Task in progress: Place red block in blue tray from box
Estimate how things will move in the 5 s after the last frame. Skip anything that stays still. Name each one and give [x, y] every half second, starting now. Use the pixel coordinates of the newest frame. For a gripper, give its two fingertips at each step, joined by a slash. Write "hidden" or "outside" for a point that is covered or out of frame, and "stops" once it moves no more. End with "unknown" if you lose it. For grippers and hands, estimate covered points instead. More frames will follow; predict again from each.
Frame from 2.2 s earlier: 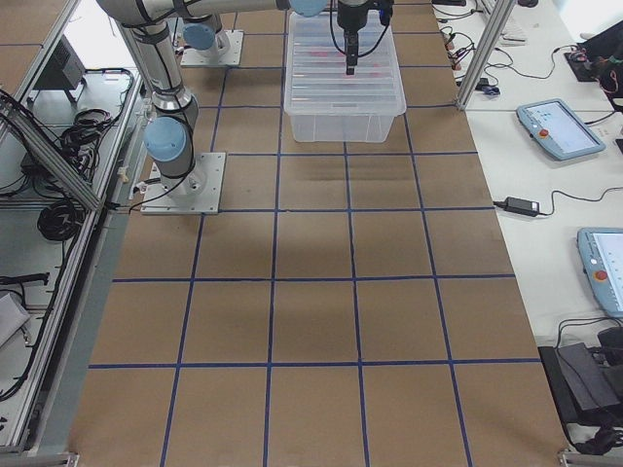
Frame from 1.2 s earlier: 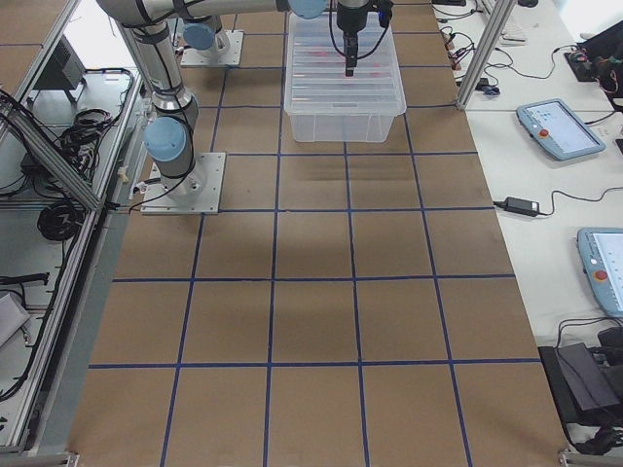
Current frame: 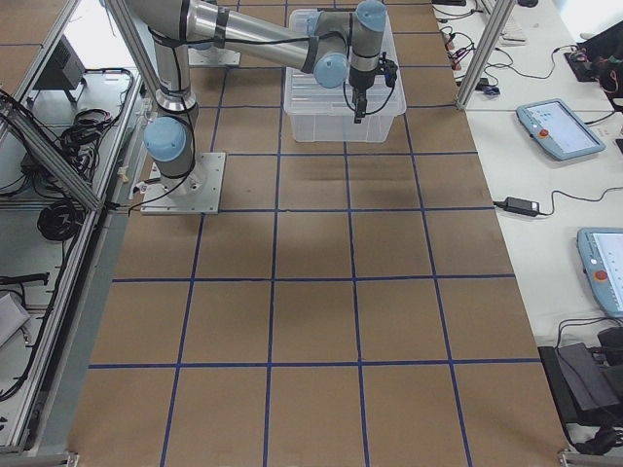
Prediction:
clear plastic box lid: [344, 59] [344, 60] [344, 64] [345, 75] [346, 84] [346, 91] [347, 98] stops
black robot gripper: [357, 124]/[357, 118] [357, 129]/[357, 123] [357, 137]/[357, 130] [358, 149]/[358, 142] [359, 160]/[359, 153] [360, 168]/[360, 161] [360, 177]/[360, 170] [360, 144]/[360, 138] [360, 110]/[360, 104] [360, 87]/[360, 83] [360, 87]/[360, 82]

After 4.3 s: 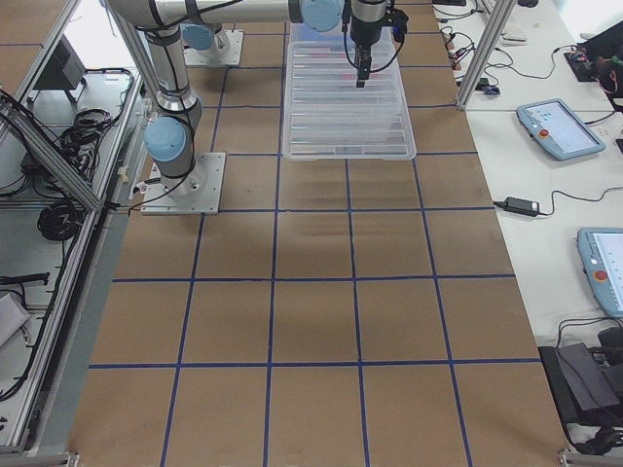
black robot gripper: [360, 88]/[360, 83] [360, 87]/[360, 82] [360, 87]/[360, 82] [359, 87]/[359, 82] [359, 87]/[359, 82] [359, 87]/[359, 82] [361, 106]/[362, 101] [364, 130]/[365, 124] [362, 154]/[364, 148] [357, 179]/[359, 172] [353, 187]/[355, 179]

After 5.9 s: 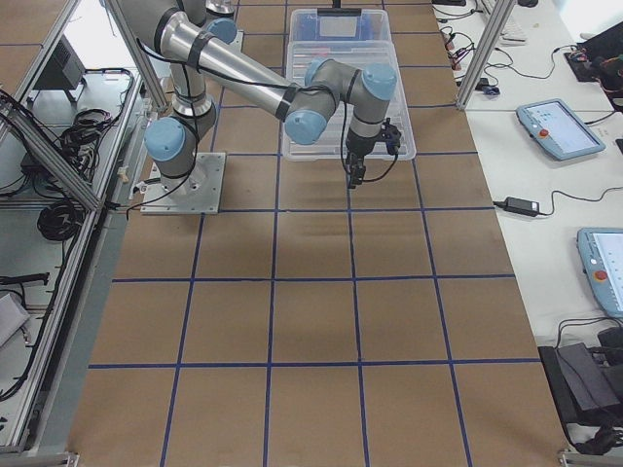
clear plastic box lid: [347, 98] [346, 93] [345, 79] [344, 66] [343, 62] stops
black robot gripper: [351, 188]/[353, 180] [351, 181]/[352, 173] [351, 163]/[353, 155] [352, 145]/[354, 138] [353, 127]/[355, 120] [354, 108]/[356, 102] [355, 89]/[356, 84] [356, 84]/[357, 78] [356, 79]/[357, 73] stops

